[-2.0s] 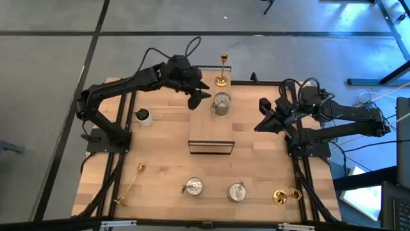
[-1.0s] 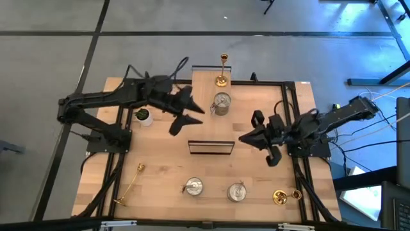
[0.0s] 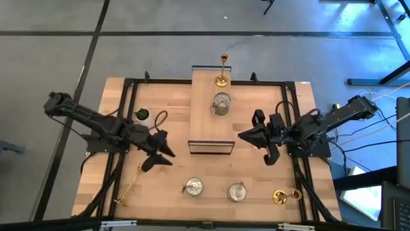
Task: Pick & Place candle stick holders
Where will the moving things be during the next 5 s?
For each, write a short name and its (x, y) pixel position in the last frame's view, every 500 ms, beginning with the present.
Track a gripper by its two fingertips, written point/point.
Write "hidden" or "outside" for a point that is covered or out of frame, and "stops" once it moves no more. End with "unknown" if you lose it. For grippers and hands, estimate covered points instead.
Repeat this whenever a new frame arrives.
gold candlestick holder: (129, 185) (129, 185) (129, 185) (129, 185) (129, 185) (129, 185) (129, 185) (129, 185) (129, 185) (130, 185) (136, 179)
robot's left gripper: (175, 158)/(172, 165) (156, 165)/(156, 171) (170, 166)/(168, 171) (161, 173)/(161, 177) (138, 182)/(140, 186) (133, 179)/(136, 184) (132, 176)/(135, 181) (132, 176)/(135, 181) (132, 177)/(135, 182) (133, 181)/(134, 184) (142, 179)/(142, 179)

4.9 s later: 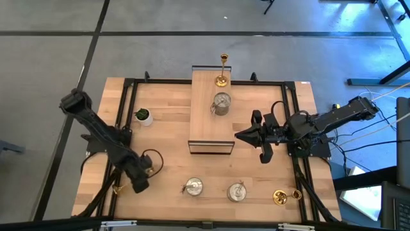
gold candlestick holder: (133, 181) (147, 172) (174, 137) (206, 118) (228, 120) (234, 114) (234, 118) (230, 126) (227, 122) stops
robot's left gripper: (140, 180)/(140, 180) (156, 169)/(157, 169) (180, 131)/(180, 131) (210, 115)/(210, 115) (238, 115)/(238, 116) (239, 110)/(239, 110) (238, 115)/(239, 115) (234, 120)/(234, 121) (233, 119)/(233, 120) (231, 117)/(231, 118) (230, 117)/(230, 118)
robot's right gripper: (235, 135)/(235, 135) (235, 135)/(235, 135) (235, 135)/(235, 135) (236, 144)/(236, 143) (244, 156)/(244, 156) (258, 157)/(258, 157) (267, 153)/(267, 152) (268, 152)/(268, 151) (264, 149)/(264, 149) (263, 148)/(263, 148) (262, 146)/(262, 146)

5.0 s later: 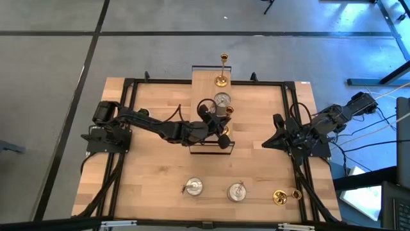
robot's left gripper: (230, 117)/(230, 118) (229, 119)/(230, 120) (231, 122)/(232, 123) (226, 120)/(229, 123) (222, 125)/(223, 129) (204, 121)/(204, 122) (213, 126)/(213, 126) (215, 129)/(215, 129) (214, 127)/(214, 127) (198, 100)/(198, 100) (199, 103)/(199, 103)
robot's right gripper: (262, 146)/(262, 146) (262, 147)/(262, 147) (262, 147)/(262, 147) (262, 147)/(262, 147) (261, 145)/(261, 145) (261, 144)/(261, 144) (260, 142)/(260, 142) (260, 142)/(260, 142) (260, 142)/(260, 142) (260, 140)/(260, 140) (260, 131)/(260, 131)

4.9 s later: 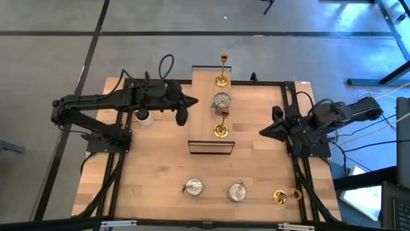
robot's left gripper: (198, 100)/(198, 100) (200, 121)/(200, 121) (196, 142)/(196, 142) (192, 147)/(192, 147) (187, 148)/(187, 148) (179, 149)/(179, 149) stops
robot's right gripper: (259, 133)/(259, 133) (259, 115)/(259, 115) (242, 149)/(242, 149) (241, 173)/(240, 172) (246, 176)/(247, 174) (246, 186)/(247, 182) stops

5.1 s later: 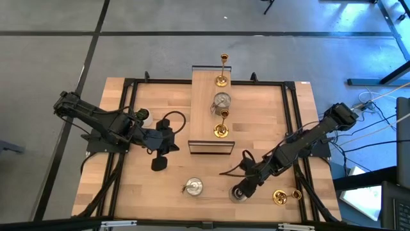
glass candle jar with twine: (238, 194) (236, 196) (236, 195) (236, 195) (236, 195) (236, 195) (235, 196) (235, 196) (231, 195) (226, 194) (221, 192)
glass candle jar with twine: (194, 187) (194, 187) (194, 187) hidden hidden hidden hidden (179, 173) stops
robot's left gripper: (179, 149)/(179, 149) (179, 165)/(179, 165) (182, 184)/(182, 184) (200, 190)/(200, 190) (210, 194)/(210, 194) (213, 199)/(213, 199) (202, 192)/(202, 192) (187, 185)/(187, 185) (207, 202)/(207, 202) (209, 208)/(209, 208) (214, 197)/(214, 197)
robot's right gripper: (243, 190)/(247, 186) (240, 194)/(243, 189) (243, 205)/(245, 200) (247, 208)/(247, 200) (255, 200)/(253, 192) (252, 197)/(250, 189) (246, 201)/(245, 193) (245, 200)/(243, 191) (243, 198)/(242, 190) (234, 198)/(233, 189) (229, 197)/(227, 187)

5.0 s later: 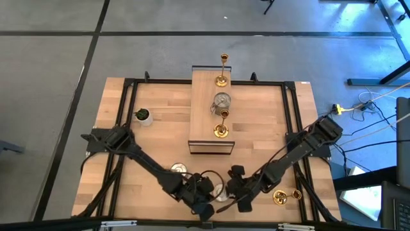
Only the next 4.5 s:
glass candle jar with twine: (221, 192) (218, 184) stops
glass candle jar with twine: (178, 172) (178, 172) (176, 171) (174, 170) (171, 168) stops
robot's left gripper: (214, 197)/(214, 197) (212, 192)/(212, 192) (209, 191)/(209, 191) (209, 190)/(209, 190) (204, 186)/(204, 186) (199, 181)/(200, 181) (211, 172)/(211, 173) (213, 165)/(215, 174) (206, 181)/(209, 193) (202, 184)/(205, 196)
robot's right gripper: (229, 197)/(227, 187) (224, 192)/(224, 179) (221, 192)/(222, 178) (222, 194)/(223, 179) (222, 195)/(223, 177) (224, 198)/(224, 179) (224, 197)/(225, 178) (226, 197)/(226, 178) (225, 194)/(226, 176) (230, 193)/(231, 175)

